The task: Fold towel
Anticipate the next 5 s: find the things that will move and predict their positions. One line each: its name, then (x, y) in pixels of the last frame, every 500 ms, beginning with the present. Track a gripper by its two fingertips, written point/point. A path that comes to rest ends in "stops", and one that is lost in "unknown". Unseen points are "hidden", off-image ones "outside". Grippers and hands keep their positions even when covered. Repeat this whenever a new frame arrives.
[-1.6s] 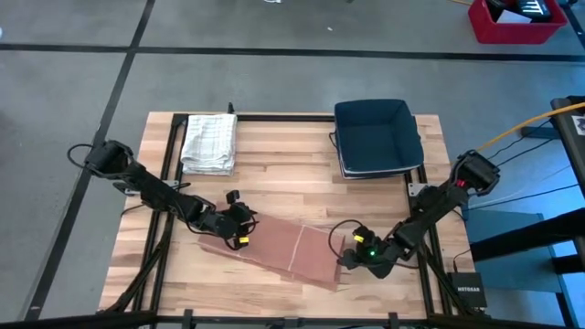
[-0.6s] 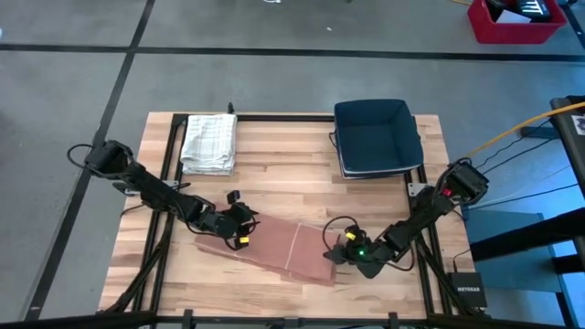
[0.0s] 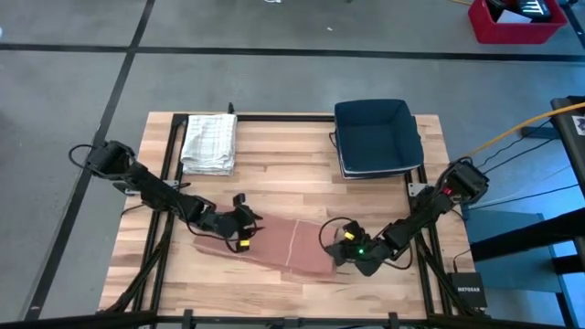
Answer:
pink towel: (269, 244) (268, 242) (268, 239) (268, 237) (268, 235) (272, 237) stops
robot's left gripper: (263, 219)/(264, 226) (278, 227)/(278, 234) (290, 230)/(290, 238) (293, 229)/(293, 237) (269, 227)/(268, 234) (285, 228)/(285, 235) (258, 227)/(258, 235) (258, 231)/(258, 239) (258, 232)/(258, 239) (246, 228)/(245, 235) (242, 225)/(242, 233)
robot's right gripper: (328, 247)/(328, 246) (342, 239)/(343, 238) (336, 241)/(336, 241) (304, 221)/(304, 221) (304, 221)/(305, 220) (291, 227)/(291, 227) (285, 231)/(285, 230) (273, 230)/(274, 230) (261, 228)/(261, 228) (261, 222)/(262, 222) (259, 237)/(265, 231)

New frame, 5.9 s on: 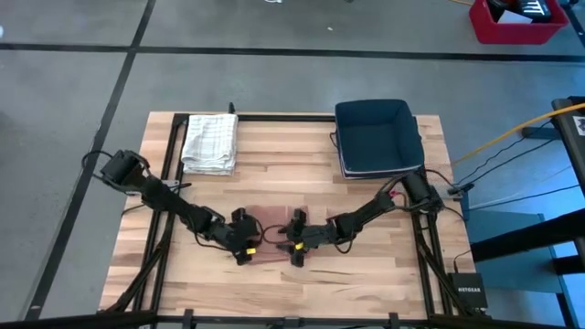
robot's left gripper: (257, 237)/(258, 244) (260, 238)/(260, 246) (270, 209)/(271, 216) (256, 213)/(258, 224) (257, 235)/(261, 244) (256, 240)/(256, 252) (261, 241)/(257, 254) (262, 243)/(257, 255) (267, 235)/(263, 247) (268, 241)/(264, 252) (272, 242)/(271, 244)
robot's right gripper: (276, 246)/(278, 233) (276, 248)/(277, 235) (287, 244)/(288, 230) (291, 251)/(292, 237) (289, 219)/(288, 206) (295, 265)/(293, 250) (290, 262)/(292, 247) (289, 260)/(291, 245) (289, 261)/(291, 246) (289, 265)/(291, 250) (284, 269)/(285, 253)

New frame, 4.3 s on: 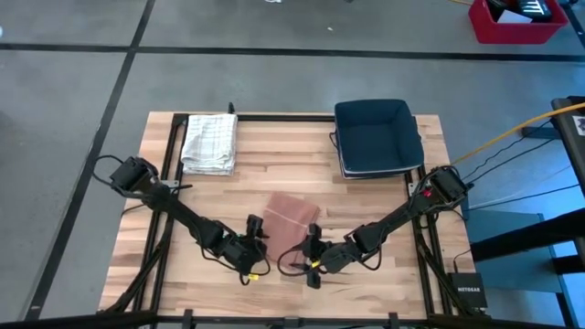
robot's right gripper: (289, 264)/(291, 250) (288, 266)/(289, 252) (280, 269)/(281, 254) (275, 263)/(279, 248) (275, 261)/(279, 247) (278, 255)/(281, 246) (282, 252)/(282, 251) (296, 271)/(297, 263) (295, 271)/(296, 260) (295, 267)/(296, 257) (295, 263)/(295, 254)

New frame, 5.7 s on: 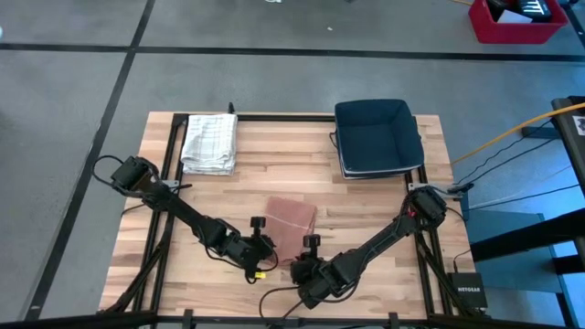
pink towel: (288, 233) (288, 236) (289, 239) (289, 244) (289, 245) (289, 245) (288, 244) (288, 244) (288, 244) (288, 244) (272, 234)
robot's left gripper: (276, 247)/(276, 247) (277, 253)/(277, 254) (282, 256)/(282, 257) (287, 259)/(287, 260) (285, 262)/(284, 272) (275, 250)/(275, 259) (274, 246)/(274, 255) (270, 212)/(272, 223) (276, 213)/(276, 223) (278, 222)/(277, 227) (262, 214)/(262, 214)
robot's right gripper: (296, 260)/(296, 258) (310, 261)/(309, 260) (315, 257)/(315, 256) (318, 259)/(318, 257) (325, 270)/(324, 260) (300, 271)/(300, 264) (298, 273)/(298, 269) (293, 266)/(293, 263) (294, 266)/(294, 263) (294, 266)/(294, 262) (299, 260)/(299, 256)

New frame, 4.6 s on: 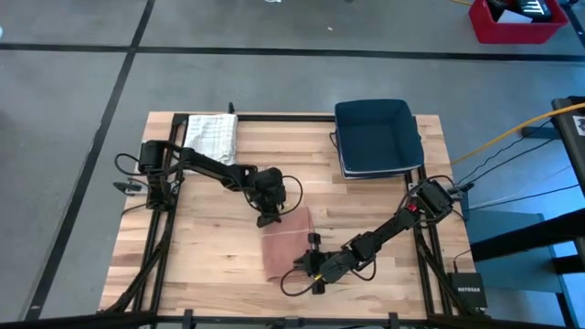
pink towel: (288, 244) (268, 231) (254, 211) (240, 192) (237, 188) (239, 193) (240, 193) (241, 193) (241, 193) (229, 179) (214, 146)
robot's left gripper: (278, 223)/(278, 225) (255, 210)/(255, 211) (220, 175)/(220, 176) (219, 165)/(219, 165) (222, 176)/(222, 176) (227, 178)/(227, 179) (228, 178)/(228, 178) (230, 178)/(230, 178) (231, 177)/(231, 178) (213, 149)/(216, 160) (197, 113)/(204, 126)
robot's right gripper: (294, 266)/(294, 262) (299, 258)/(299, 254) (298, 258)/(298, 254) (296, 253)/(296, 249) (276, 208)/(277, 204) (262, 190)/(263, 174) (258, 194)/(260, 176) (246, 197)/(247, 181) (246, 188)/(246, 187) (234, 176)/(234, 175) (223, 145)/(223, 145)

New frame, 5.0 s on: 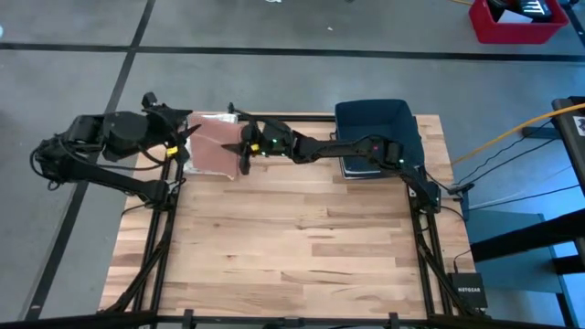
pink towel: (214, 146) (210, 143) (211, 144) (213, 146) (211, 146) (210, 146) (216, 153) (227, 163) (244, 168) (259, 172) (262, 176)
robot's left gripper: (197, 113)/(204, 126) (199, 115)/(206, 127) (200, 115)/(207, 128) (200, 115)/(207, 128) (204, 117)/(211, 130) (205, 118)/(211, 130) (204, 118)/(211, 130) (204, 119)/(211, 131) (203, 120)/(210, 132) (205, 121)/(212, 132) (214, 125)/(221, 137)
robot's right gripper: (223, 145)/(223, 145) (207, 133)/(208, 133) (211, 136)/(211, 136) (220, 129)/(221, 129) (218, 129)/(220, 127) (208, 128)/(208, 128) (208, 137)/(208, 137) (219, 148)/(219, 147) (248, 165)/(248, 165) (262, 159)/(262, 158) (274, 170)/(275, 168)

